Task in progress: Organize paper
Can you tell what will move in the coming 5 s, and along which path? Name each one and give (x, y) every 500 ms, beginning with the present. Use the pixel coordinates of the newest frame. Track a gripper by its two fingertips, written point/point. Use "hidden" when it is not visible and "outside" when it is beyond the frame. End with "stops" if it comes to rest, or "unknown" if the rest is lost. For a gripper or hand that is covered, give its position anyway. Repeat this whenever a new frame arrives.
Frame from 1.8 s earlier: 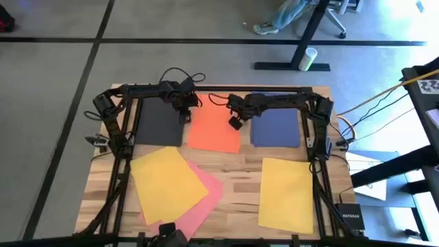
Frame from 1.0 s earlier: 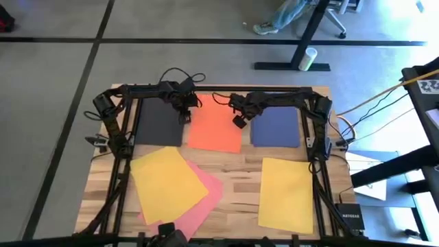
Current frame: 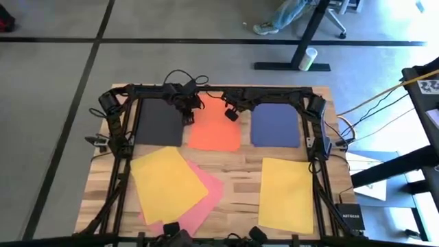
yellow paper sheet: (167, 183) (167, 183) (167, 183) (167, 183) (167, 183) (167, 183) (167, 182) (168, 182) (173, 181) (224, 175) (273, 179)
left gripper: (193, 116)/(198, 106) (191, 119)/(194, 108) (189, 152)/(191, 143) (173, 191)/(175, 182) (185, 212)/(187, 205) (181, 213)/(182, 206) (178, 214)/(179, 207) (177, 214)/(179, 208) (176, 216)/(177, 209) (181, 211)/(181, 204) (195, 204)/(195, 196)
right gripper: (228, 109)/(226, 101) (219, 121)/(221, 111) (233, 168)/(235, 155) (243, 204)/(244, 191) (227, 207)/(227, 195) (213, 198)/(213, 189) (202, 194)/(201, 187) (196, 195)/(195, 191) (202, 193)/(201, 191) (242, 198)/(242, 196) (282, 209)/(283, 208)

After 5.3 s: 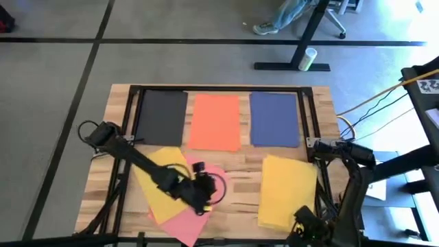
yellow paper sheet: (289, 191) (283, 190) (284, 191) (284, 192) (281, 187) (278, 182) (278, 182) (279, 183) (280, 184) (284, 190) (288, 198)
left gripper: (209, 199)/(209, 189) (250, 190)/(251, 180) (255, 193)/(256, 184) (260, 195)/(261, 187) (259, 198)/(260, 190) (259, 201)/(260, 192) (257, 204)/(259, 195) (255, 208)/(257, 199) (253, 213)/(255, 203) stops
right gripper: (298, 221)/(299, 220) (291, 218)/(292, 217) (291, 219)/(292, 218) (291, 220)/(292, 219) (292, 217)/(293, 216) (292, 212)/(293, 210) (287, 211)/(288, 209) (281, 211)/(283, 208) (275, 211)/(277, 208) (281, 217)/(284, 214) (288, 225)/(291, 221)

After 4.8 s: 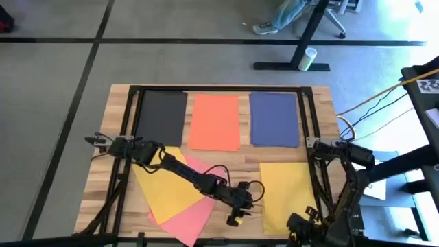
yellow paper sheet: (167, 183) (167, 183) (167, 183) (167, 183) (167, 183) (166, 183) (165, 183) (166, 182) (181, 179) (225, 181) (268, 186)
left gripper: (252, 215)/(254, 205) (252, 215)/(254, 205) (242, 213)/(245, 203) (200, 203)/(201, 193) (177, 206)/(179, 197) (172, 209)/(176, 201) (174, 209)/(177, 201) (174, 211)/(178, 203) (173, 210)/(177, 202) (178, 207)/(181, 198) (203, 201)/(204, 192)
right gripper: (289, 224)/(292, 221) (286, 226)/(289, 221) (284, 227)/(288, 220) (246, 212)/(248, 202) (215, 196)/(215, 186) (203, 192)/(202, 183) (196, 190)/(195, 184) (194, 188)/(193, 186) (204, 190)/(203, 187) (243, 196)/(244, 194) (279, 211)/(280, 209)

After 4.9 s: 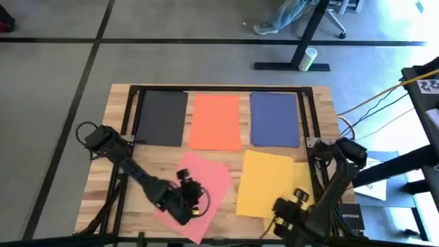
yellow paper sheet: (265, 185) (276, 191) (284, 196) (283, 195) (281, 194) (281, 193) (281, 193) (282, 194) (285, 194) stops
left gripper: (200, 202)/(201, 192) (217, 199)/(218, 189) (231, 197)/(232, 188) (230, 200)/(231, 190) (230, 202)/(231, 193) (228, 204)/(230, 194) (221, 200)/(223, 191) (204, 196)/(206, 188) (194, 194)/(196, 186) (184, 191)/(185, 183) (182, 197)/(183, 190)
right gripper: (276, 209)/(277, 207) (289, 217)/(290, 215) (298, 223)/(299, 221) (296, 222)/(298, 219) (293, 222)/(297, 217) (285, 221)/(289, 214) (254, 217)/(258, 208) (238, 206)/(241, 197) (231, 198)/(233, 189) (224, 190)/(226, 180) (212, 183)/(214, 174)

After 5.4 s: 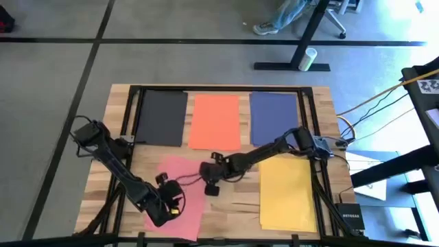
pink paper stack: (178, 197) (174, 194) (164, 196) (153, 197) stops
left gripper: (180, 201)/(182, 195) (191, 194)/(194, 188) (178, 195)/(181, 188) (165, 196)/(169, 188) (173, 196)/(172, 187) (175, 182)/(174, 172) (175, 164)/(175, 154) (175, 151)/(176, 141) (174, 145)/(177, 136) stops
right gripper: (203, 177)/(204, 169) (203, 185)/(204, 175) (219, 193)/(222, 183) (235, 202)/(239, 191) (236, 199)/(241, 188) (252, 182)/(256, 172) (271, 161)/(274, 154) (278, 145)/(280, 140) (266, 139)/(268, 134) (265, 141)/(265, 136) (265, 146)/(265, 141)

